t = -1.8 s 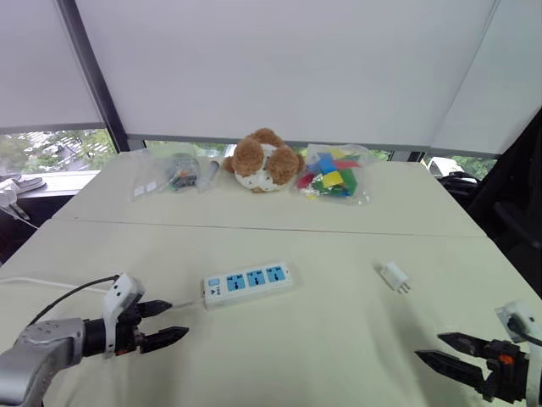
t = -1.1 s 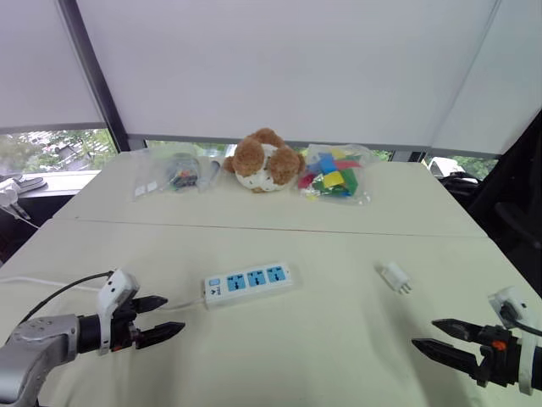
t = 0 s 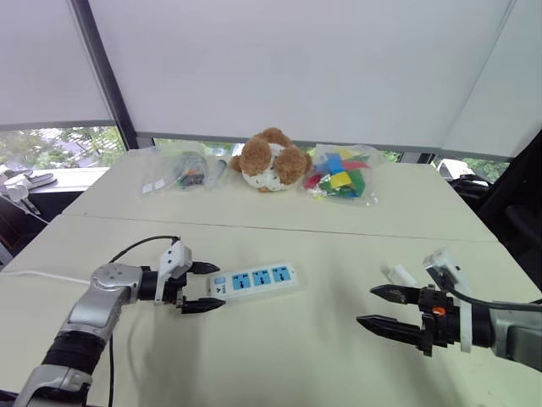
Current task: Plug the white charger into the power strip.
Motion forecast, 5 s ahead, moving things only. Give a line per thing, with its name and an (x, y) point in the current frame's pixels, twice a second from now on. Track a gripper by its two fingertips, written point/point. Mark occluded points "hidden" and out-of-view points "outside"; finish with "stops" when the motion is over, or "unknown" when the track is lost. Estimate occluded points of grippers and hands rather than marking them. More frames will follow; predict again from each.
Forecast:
white power strip with blue sockets: (252, 282) (255, 279) (265, 284) (283, 296) (296, 303) (298, 303) (297, 305) (294, 306) (286, 307) (279, 308) (279, 308)
white charger: (402, 278) (404, 280) (406, 281) (408, 281) (412, 283) (413, 284) (403, 274) (362, 253) (324, 269) (310, 290) (309, 294)
left gripper: (226, 302)/(220, 269) (233, 301)/(224, 271) (242, 305)/(235, 275) (255, 313)/(254, 280) (266, 318)/(267, 284) (270, 320)/(269, 286) (268, 322)/(267, 287) (264, 321)/(265, 286) (255, 320)/(258, 286) (248, 322)/(252, 287) (247, 322)/(252, 287)
right gripper: (356, 318)/(369, 290) (362, 323)/(377, 295) (375, 313)/(389, 290) (391, 279)/(400, 266) (401, 267)/(406, 259) (398, 283)/(402, 273) (388, 276)/(393, 267) (349, 253)/(358, 244) (311, 269)/(321, 257) (298, 291)/(307, 278) (298, 297)/(307, 282)

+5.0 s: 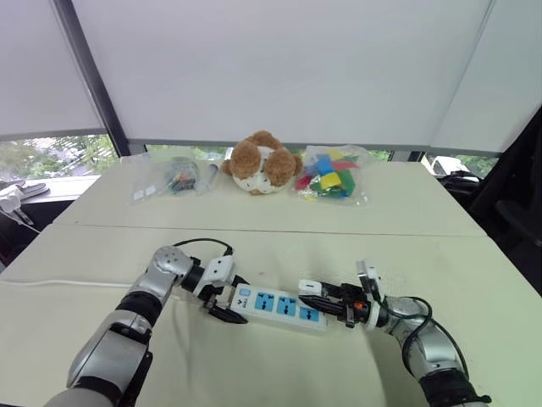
white power strip with blue sockets: (279, 308) (277, 311) (277, 315) (281, 318) (286, 319) (286, 315) (286, 310) stops
white charger: (309, 294) (308, 298) (307, 303) (312, 306) (318, 307) (320, 305) (320, 305) (319, 302) stops
left gripper: (247, 322)/(252, 287) (247, 326)/(250, 292) (246, 330)/(249, 295) (252, 333)/(254, 298) (256, 333)/(259, 298) (256, 327)/(260, 293) stops
right gripper: (298, 297)/(307, 282) (297, 302)/(305, 287) (296, 307)/(304, 292) (301, 312)/(309, 295) (306, 311)/(316, 295) (315, 329)/(322, 299) (308, 321)/(313, 291) (305, 306)/(308, 286) (305, 299)/(306, 285) (302, 298)/(303, 284) (306, 317)/(311, 290)

